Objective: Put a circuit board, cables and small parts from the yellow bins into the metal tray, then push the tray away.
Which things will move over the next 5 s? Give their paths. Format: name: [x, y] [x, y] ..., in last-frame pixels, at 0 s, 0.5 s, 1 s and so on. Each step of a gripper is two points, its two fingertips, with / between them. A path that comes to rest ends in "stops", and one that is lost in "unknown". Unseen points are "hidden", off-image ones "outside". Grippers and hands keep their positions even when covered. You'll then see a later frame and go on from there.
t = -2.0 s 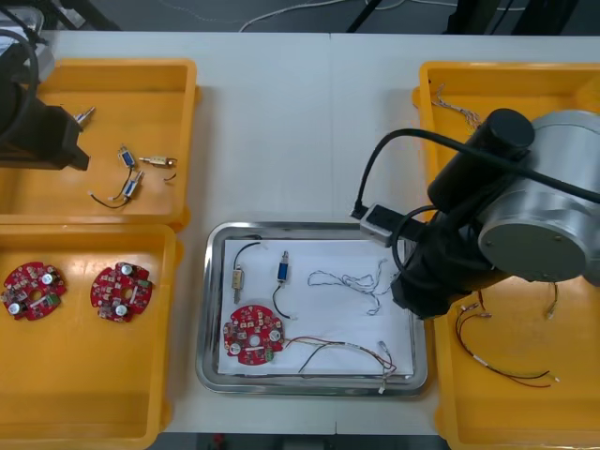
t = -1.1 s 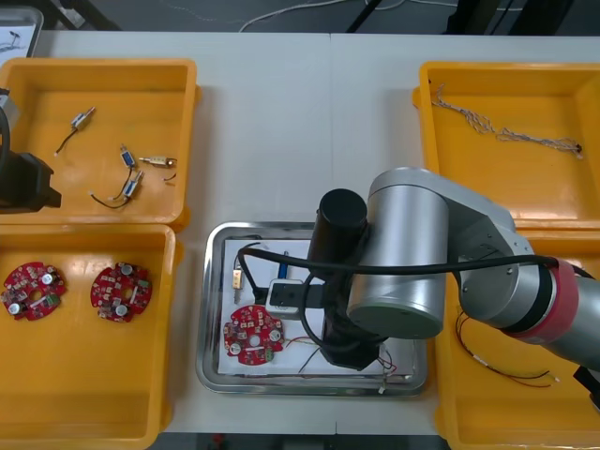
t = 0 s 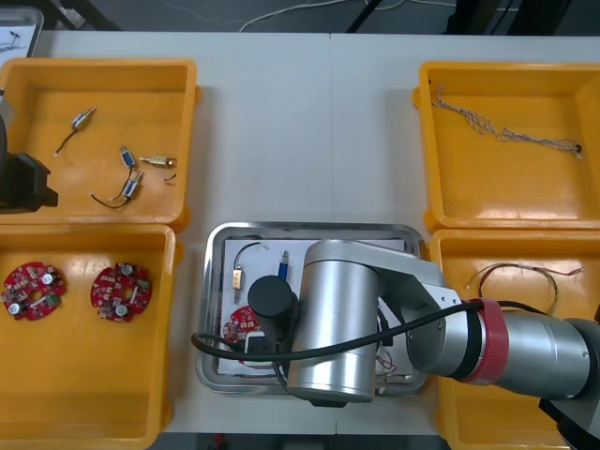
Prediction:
metal tray: [312, 308] [312, 308] [312, 308] [312, 308] [312, 308] [313, 306] [310, 292] [306, 268] [303, 240] [305, 208] [306, 170]
robot's right gripper: [325, 382]/[326, 347] [326, 404]/[328, 368] [325, 409]/[328, 373] [323, 412]/[327, 376] [319, 411]/[322, 376] [314, 400]/[316, 378] [312, 386]/[313, 372] [306, 352]/[306, 340] [305, 318]/[305, 308] [310, 282]/[310, 273] [308, 239]/[308, 231]

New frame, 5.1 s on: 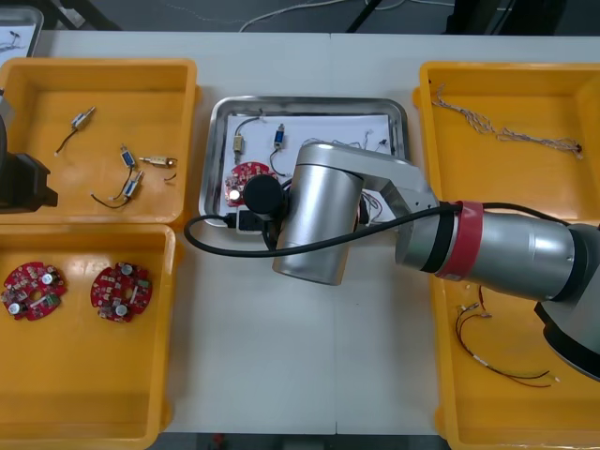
metal tray: [306, 162] [307, 127] [310, 106] [313, 88] [314, 80] stops
robot's right gripper: [308, 231]/[308, 223] [309, 191]/[309, 184] [312, 169]/[313, 163] [315, 143]/[316, 136] [314, 137]/[314, 128] [309, 156]/[309, 127] [320, 156]/[324, 125] [347, 180]/[365, 152] [411, 195]/[441, 179] [484, 223]/[518, 215] [535, 252]/[572, 250]

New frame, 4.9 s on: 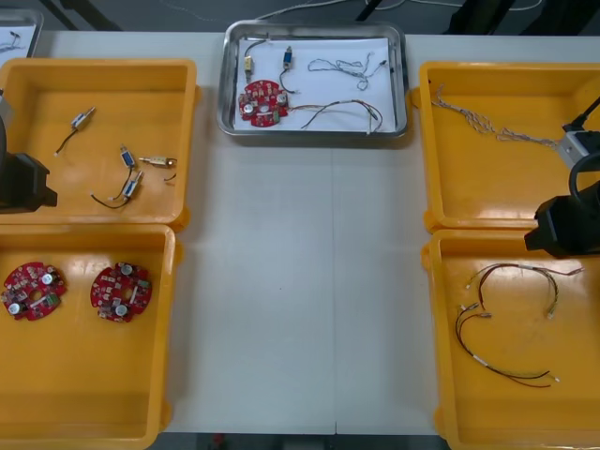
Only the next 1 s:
robot's right gripper: [527, 244]/[564, 242] [556, 268]/[594, 270] [557, 262]/[595, 265]

